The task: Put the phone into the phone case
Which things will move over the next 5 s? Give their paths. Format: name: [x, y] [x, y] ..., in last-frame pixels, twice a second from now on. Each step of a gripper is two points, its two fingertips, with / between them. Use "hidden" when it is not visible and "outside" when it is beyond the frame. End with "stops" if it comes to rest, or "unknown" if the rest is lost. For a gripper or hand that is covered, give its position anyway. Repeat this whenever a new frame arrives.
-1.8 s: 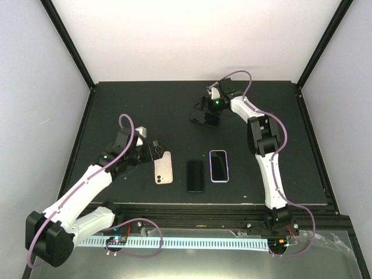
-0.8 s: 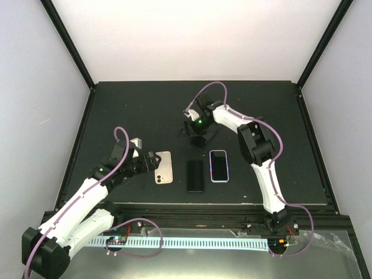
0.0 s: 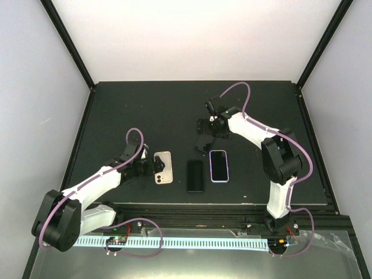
black phone: [206, 140] [206, 140] [205, 140] [203, 140] [197, 143] [185, 153] [169, 165] [165, 167] stops
left gripper: [165, 165]/[163, 169] [168, 166]/[165, 169] [171, 167]/[168, 170] [172, 167]/[168, 171] [166, 165]/[162, 169] [157, 161]/[154, 165] [150, 159]/[149, 164] [150, 158]/[149, 164] [149, 158]/[149, 164] [151, 159]/[151, 164] [156, 161]/[155, 165]
right gripper: [198, 131]/[203, 135] [196, 134]/[205, 138] [194, 137]/[207, 141] [192, 139]/[208, 142] [188, 142]/[204, 143] [177, 152]/[193, 152] [160, 164]/[176, 163] [157, 166]/[173, 165] stops

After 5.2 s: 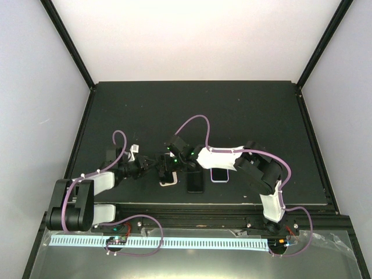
left gripper: [158, 162]/[157, 166] [156, 164]/[155, 168] [156, 164]/[155, 168] [157, 162]/[156, 166] [159, 163]/[157, 167] [156, 162]/[155, 166] [159, 166]/[157, 170] [160, 166]/[158, 170] [158, 167]/[157, 171] stops
right gripper: [157, 167]/[173, 166] [156, 167]/[172, 166] [170, 163]/[172, 168] [173, 164]/[174, 169] [172, 163]/[174, 168] [172, 164]/[173, 169] [171, 165]/[173, 170] [173, 164]/[175, 168] [176, 163]/[177, 167] [173, 163]/[175, 167] [168, 163]/[172, 167]

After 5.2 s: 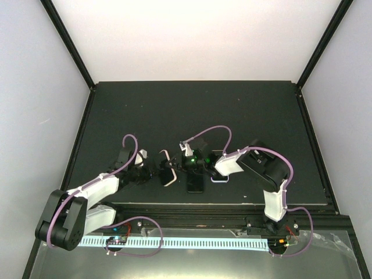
black phone: [164, 168] [167, 170] [165, 165] [164, 161] [163, 158] [165, 158] [166, 159] [167, 160] [167, 160] [166, 158] [164, 150]
pink phone case: [165, 168] [168, 170] [166, 166] [164, 161] [163, 158] [165, 158] [166, 159] [167, 160] [167, 160] [166, 158] [164, 150]
left gripper: [159, 170]/[158, 174] [161, 172]/[160, 176] [160, 160]/[158, 164] [159, 153]/[158, 156] [158, 151]/[156, 155] [154, 148]/[153, 153] [152, 147]/[151, 152] [153, 148]/[151, 153] [154, 148]/[152, 153] [155, 148]/[153, 152] [157, 150]/[155, 154]
right gripper: [166, 163]/[170, 167] [170, 166]/[174, 170] [166, 163]/[170, 167] [163, 160]/[168, 163] [164, 157]/[168, 160] [166, 157]/[170, 160] [168, 158]/[172, 161] [168, 158]/[172, 161] [168, 158]/[171, 162] [166, 156]/[170, 159] [164, 149]/[168, 152]

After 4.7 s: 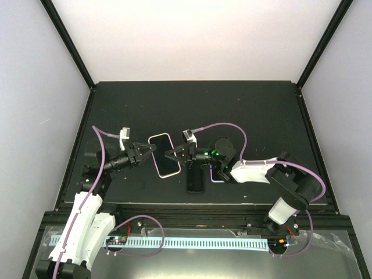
black phone: [164, 155] [164, 146] [165, 145] [165, 148] [166, 151] [167, 154] [167, 155] [165, 160] [163, 164] stops
pink phone case: [164, 155] [164, 146] [165, 145] [165, 148] [166, 151] [167, 154] [167, 155] [165, 160] [163, 164] stops
left gripper: [156, 146]/[154, 151] [157, 153]/[155, 157] [157, 155]/[156, 158] [159, 154]/[157, 157] [159, 152]/[158, 156] [159, 152]/[157, 156] [160, 152]/[158, 156] [157, 153]/[155, 158] [153, 153]/[152, 160] [148, 138]/[147, 157] [148, 145]/[143, 156]
right gripper: [164, 153]/[169, 157] [164, 145]/[168, 148] [164, 144]/[169, 147] [164, 147]/[169, 151] [164, 150]/[169, 153] [164, 154]/[169, 157] [169, 153]/[172, 156] [180, 148]/[187, 156] [193, 143]/[204, 156] [214, 140]/[222, 157] [231, 139]/[239, 158]

